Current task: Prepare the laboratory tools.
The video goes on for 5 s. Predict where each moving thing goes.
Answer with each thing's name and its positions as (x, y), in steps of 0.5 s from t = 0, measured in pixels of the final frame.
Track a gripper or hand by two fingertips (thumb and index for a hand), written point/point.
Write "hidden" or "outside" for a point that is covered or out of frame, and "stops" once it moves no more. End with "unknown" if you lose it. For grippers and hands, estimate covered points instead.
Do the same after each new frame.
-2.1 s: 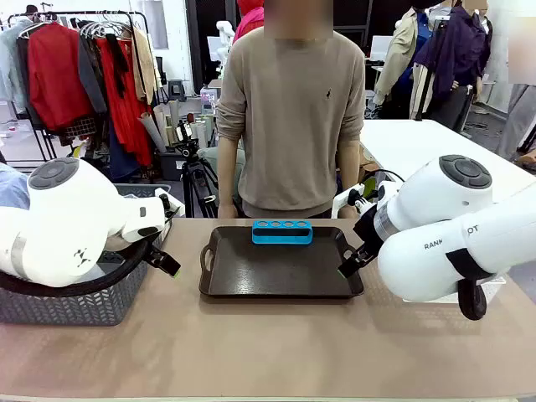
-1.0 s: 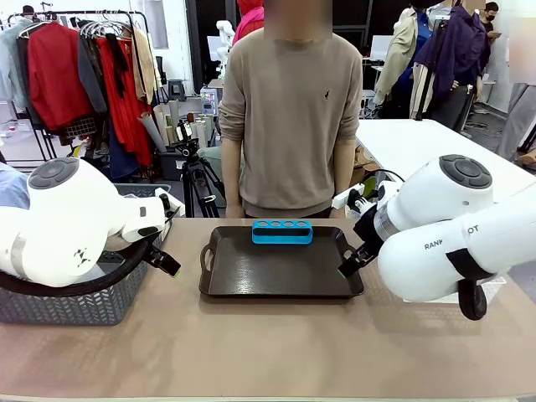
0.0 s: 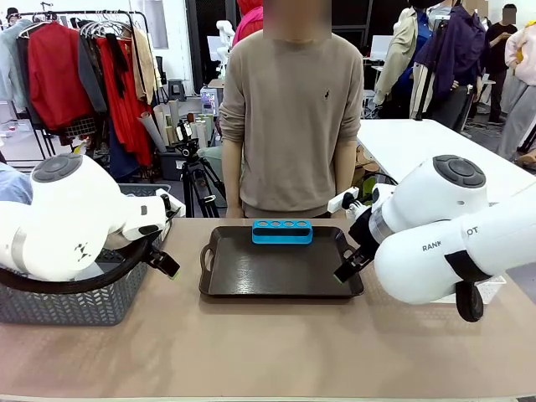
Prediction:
hand on the right: (332, 229)/(336, 240) (332, 229)/(337, 240) (333, 229)/(337, 240) (333, 229)/(338, 240) (333, 229)/(338, 240) (333, 229)/(337, 240) (332, 229)/(337, 240) (335, 229)/(339, 240) (339, 229)/(343, 240) (360, 195)/(366, 203) (429, 229)/(443, 233)
robot's left gripper: (174, 276)/(148, 259) (179, 252)/(153, 236) (167, 208)/(145, 192) (166, 206)/(145, 190) (168, 197)/(153, 182) (153, 156)/(144, 143) (129, 117)/(120, 104) (124, 107)/(113, 98) stops
robot's right gripper: (357, 252)/(331, 271) (345, 238)/(319, 256) (361, 190)/(336, 200) (373, 185)/(347, 193) (370, 181)/(346, 187) (386, 137)/(367, 137) (410, 96)/(398, 92) (429, 93)/(425, 95) (425, 83)/(422, 84) stops

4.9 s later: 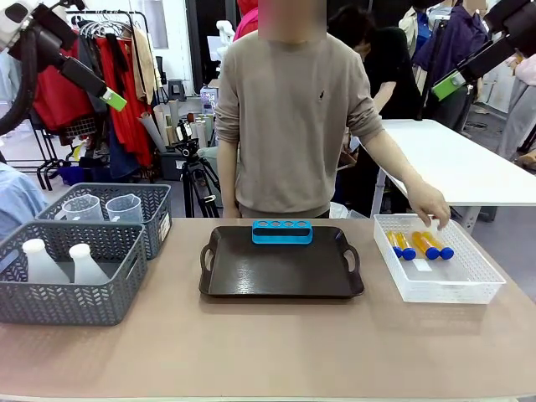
blue-capped test tube with yellow liquid: (437, 245) (440, 247) (428, 220) (363, 169) (299, 91) (279, 24) hidden hidden hidden (294, 85) (301, 176)
hand on the right: (428, 225)/(441, 229) (435, 243)/(452, 251) (423, 220)/(441, 222) (360, 161)/(374, 156) (303, 84)/(305, 64) (284, 14)/(287, 0) outside outside outside (298, 79)/(301, 62) (298, 169)/(304, 161)
robot's left gripper: (121, 107)/(111, 97) (121, 107)/(111, 97) (118, 108)/(108, 97) (105, 128)/(87, 112) (108, 142)/(89, 129) (104, 147)/(78, 133) (104, 183)/(72, 175) (119, 209)/(88, 204) (128, 225)/(98, 221) (130, 230)/(101, 227) (124, 230)/(108, 228)

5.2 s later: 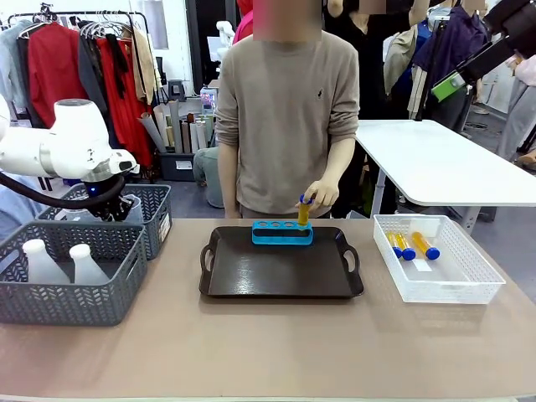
blue-capped test tube with yellow liquid: (304, 212) (302, 221) stops
blue-capped test tube with orange liquid: (425, 245) (425, 245) (425, 245) (425, 245) (425, 245) (425, 245) (425, 245) (409, 222) (329, 107) hidden hidden
clear plastic measuring cup: (125, 218) (123, 217) (122, 208) (122, 207) (127, 190) (133, 164) (134, 121) (136, 97) (138, 97) (157, 76) (189, 64)
hand on the left: (240, 234)/(235, 245) (234, 234)/(229, 245) (229, 234)/(224, 245) (231, 234)/(226, 245) (236, 232)/(231, 243) (241, 230)/(236, 241) (241, 229)/(236, 240) (242, 229)/(237, 240) (243, 231)/(238, 242) (242, 233)/(237, 244) (240, 235)/(235, 246)
hand on the right: (298, 205)/(306, 200) (302, 211)/(307, 209) (319, 198)/(335, 203) (323, 196)/(334, 200) (362, 212)/(376, 215) (404, 231)/(423, 233) (418, 244)/(436, 248) (405, 219)/(420, 226) (330, 95)/(340, 89) outside outside
robot's left gripper: (121, 230)/(111, 228) (117, 229)/(112, 228) (114, 219)/(109, 218) (113, 216)/(108, 215) (116, 213)/(111, 213) (119, 176)/(115, 175) (112, 125)/(108, 124) (110, 101)/(107, 100) (113, 102)/(109, 101) (121, 82)/(119, 81) (156, 59)/(156, 58)

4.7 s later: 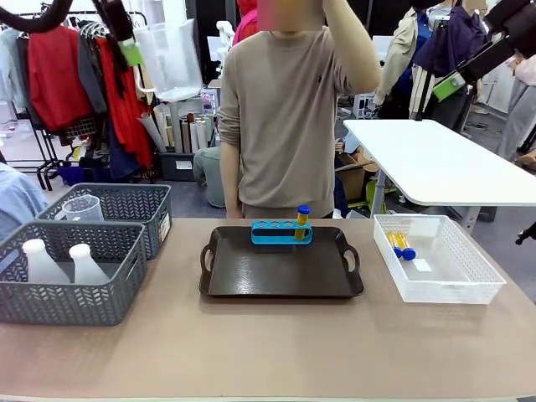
blue-capped test tube with orange liquid: hidden hidden hidden hidden (283, 171) (287, 210) (288, 222) stops
clear plastic measuring cup: (170, 61) (201, 66) (207, 77) (214, 87) (213, 90) (211, 89) (225, 103) (252, 132) (280, 164) (304, 193) (306, 214)
hand on the right: outside outside outside outside (289, 159)/(283, 152) (292, 196)/(286, 195) (286, 195)/(300, 197) (302, 196)/(317, 199) (323, 199)/(335, 204) (344, 203)/(354, 209) (365, 216)/(378, 221)
robot's left gripper: (136, 64)/(134, 62) (166, 66)/(166, 65) (179, 80)/(180, 79) (195, 99)/(195, 98) (179, 88)/(180, 86) (179, 88)/(179, 87) (185, 93)/(185, 92) (246, 145)/(247, 143) (278, 183)/(279, 181) (279, 186)/(280, 183) (294, 225)/(295, 222)

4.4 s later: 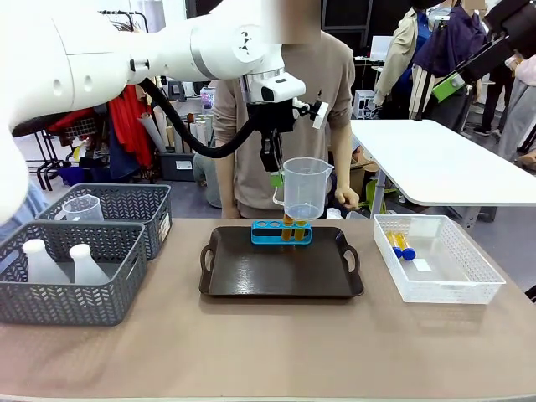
blue-capped test tube with yellow liquid: (405, 246) (405, 246) (405, 246) (405, 246) (405, 246) (402, 227) (380, 184) (337, 120) (304, 55) (290, 14) hidden
clear plastic measuring cup: (303, 189) (306, 210) (308, 231) (310, 248) stops
hand on the right: (340, 201)/(349, 207) (361, 213)/(373, 219) (382, 226)/(398, 231) (399, 237)/(416, 243) (399, 246)/(413, 253) (396, 223)/(411, 227) (374, 176)/(390, 178) (338, 111)/(343, 103) (309, 46)/(309, 34) (294, 3)/(296, 0) outside
robot's left gripper: (279, 185)/(280, 182) (292, 216)/(293, 214) (291, 238)/(292, 235) (291, 245)/(292, 242) (292, 248)/(294, 242) (289, 241)/(293, 226) (286, 221)/(291, 203) (276, 189)/(279, 171) (231, 144)/(227, 125) (168, 117)/(150, 97) (159, 114)/(137, 94)

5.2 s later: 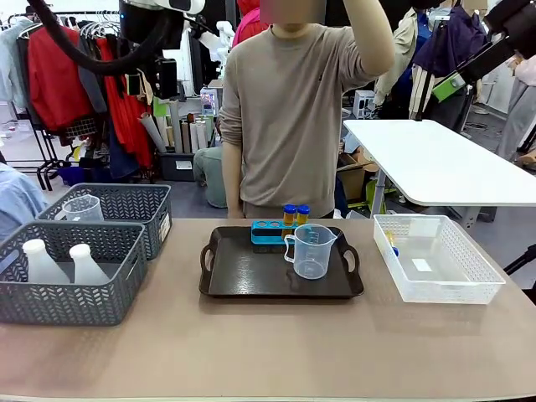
blue-capped test tube with yellow liquid: hidden hidden hidden (279, 18) (271, 134) (273, 196) (275, 221) stops
white conical flask: (90, 275) (90, 275) (90, 275) (90, 275) (90, 275) (90, 275) (90, 275) (90, 275) (91, 275) (91, 274) (89, 258)
hand on the left: (243, 234)/(238, 245) (243, 234)/(238, 245) (243, 234)/(238, 245) (242, 234)/(237, 245) (242, 233)/(237, 244) (242, 232)/(237, 243) (241, 231)/(236, 242) (231, 232)/(226, 243) (226, 232)/(221, 243) (229, 232)/(224, 242) (238, 230)/(233, 241)
hand on the right: outside outside outside (285, 3)/(284, 0) (276, 127)/(268, 116) (278, 183)/(271, 183) (281, 207)/(275, 210) (281, 180)/(299, 188) (324, 189)/(334, 194) (353, 199)/(365, 206) (390, 237)/(399, 245)
robot's left gripper: (158, 115)/(136, 95) (119, 138)/(84, 120) (66, 212)/(23, 201) (92, 238)/(51, 236) (94, 237)/(52, 235) (98, 240)/(59, 239) (97, 251)/(58, 250) (97, 259)/(59, 259) (100, 263)/(68, 261) (93, 265)/(77, 265) (88, 256)/(72, 255)

